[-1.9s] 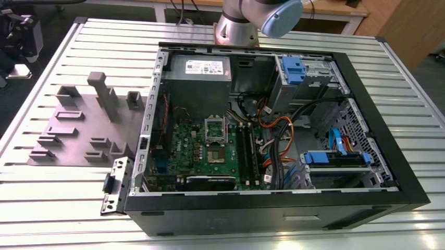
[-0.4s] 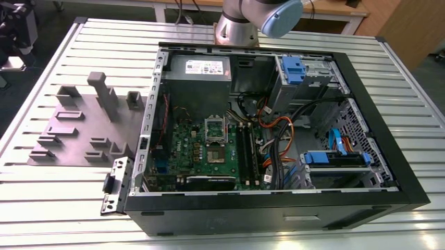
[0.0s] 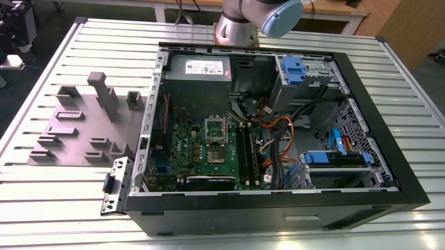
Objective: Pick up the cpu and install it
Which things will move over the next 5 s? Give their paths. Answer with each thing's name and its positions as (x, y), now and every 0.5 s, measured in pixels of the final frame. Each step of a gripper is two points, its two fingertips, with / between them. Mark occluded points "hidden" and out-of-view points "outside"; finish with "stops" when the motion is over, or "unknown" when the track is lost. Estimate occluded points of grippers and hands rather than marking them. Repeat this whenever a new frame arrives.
square silver CPU chip: (12, 62) (10, 59) (9, 58) (9, 58) (11, 59) (15, 59) (17, 59) (17, 59) (17, 59) (19, 59) (21, 60)
gripper: (33, 68)/(9, 68) (30, 64)/(6, 64) (30, 64)/(6, 64) (30, 64)/(6, 64) (30, 65)/(7, 65) (38, 65)/(14, 65) (39, 65)/(15, 65) (38, 65)/(14, 64) (39, 64)/(15, 64) (43, 65)/(20, 64) (46, 65)/(23, 64)

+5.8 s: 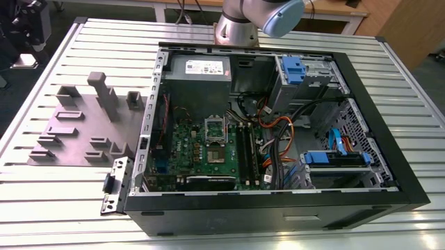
square silver CPU chip: (24, 61) (25, 62) (25, 63) (25, 64) (28, 64) (32, 65) (33, 65) (36, 65) (40, 65) (44, 65) (48, 65)
gripper: (45, 67)/(22, 67) (45, 68)/(21, 68) (45, 69)/(21, 69) (45, 70)/(22, 69) (50, 70)/(27, 70) (52, 70)/(29, 70) (54, 70)/(30, 70) (57, 71)/(34, 70) (60, 71)/(37, 70) (64, 71)/(40, 70) (67, 71)/(44, 70)

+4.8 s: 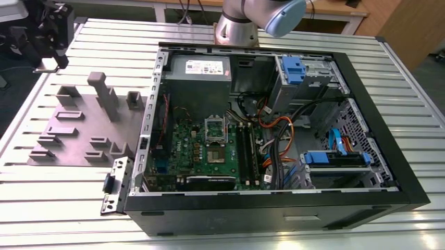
square silver CPU chip: (47, 65) (49, 65) (51, 65) (52, 65) (53, 65) (54, 66) (56, 66) (57, 67) (59, 68) (60, 69) (62, 71)
gripper: (66, 71)/(43, 70) (69, 71)/(45, 70) (70, 71)/(47, 71) (72, 71)/(48, 71) (72, 71)/(49, 71) (73, 71)/(50, 71) (75, 71)/(51, 71) (76, 72)/(53, 71) (78, 72)/(55, 72) (79, 74)/(56, 74) (80, 76)/(57, 76)

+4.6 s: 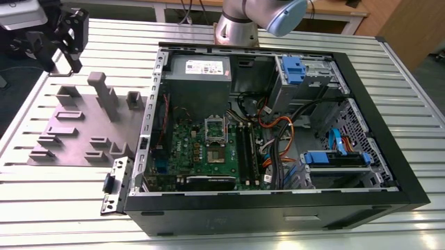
square silver CPU chip: (60, 69) (62, 71) (64, 72) (66, 72) (70, 72) (73, 72) (76, 73) (80, 73) (84, 73) (88, 74) (90, 75)
gripper: (80, 75)/(56, 75) (81, 76)/(57, 76) (82, 77)/(59, 76) (84, 77)/(61, 76) (87, 77)/(63, 77) (89, 77)/(66, 77) (93, 77)/(70, 77) (98, 77)/(75, 77) (101, 78)/(78, 77) (105, 78)/(82, 77) (108, 78)/(85, 78)

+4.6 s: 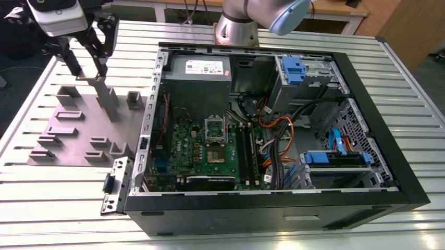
square silver CPU chip: (88, 74) (90, 75) (92, 77) (95, 78) (98, 79) (102, 80) (107, 80) (112, 81) (113, 81) stops
gripper: (106, 78)/(83, 78) (108, 79)/(85, 78) (108, 82)/(85, 82) (109, 84)/(85, 83) (113, 84)/(90, 84) (119, 84)/(95, 84) (124, 84)/(101, 84) (129, 84)/(105, 84) stops

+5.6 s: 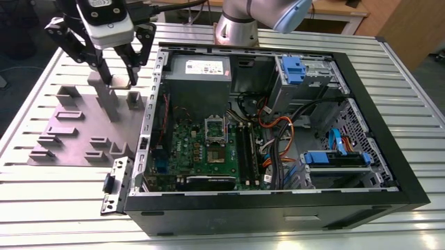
square silver CPU chip: (120, 82) (123, 82) (125, 83) (126, 83) (128, 83) (129, 84) (130, 85) (132, 85) (136, 85) (139, 85) (141, 85)
gripper: (136, 86)/(113, 85) (140, 86)/(117, 85) (140, 86)/(117, 86) (142, 86)/(119, 86) (144, 86)/(121, 86) (145, 87)/(122, 87) (146, 88)/(123, 88) (148, 88)/(125, 88) (151, 88)/(128, 88) (154, 88)/(131, 88) (157, 88)/(134, 88)

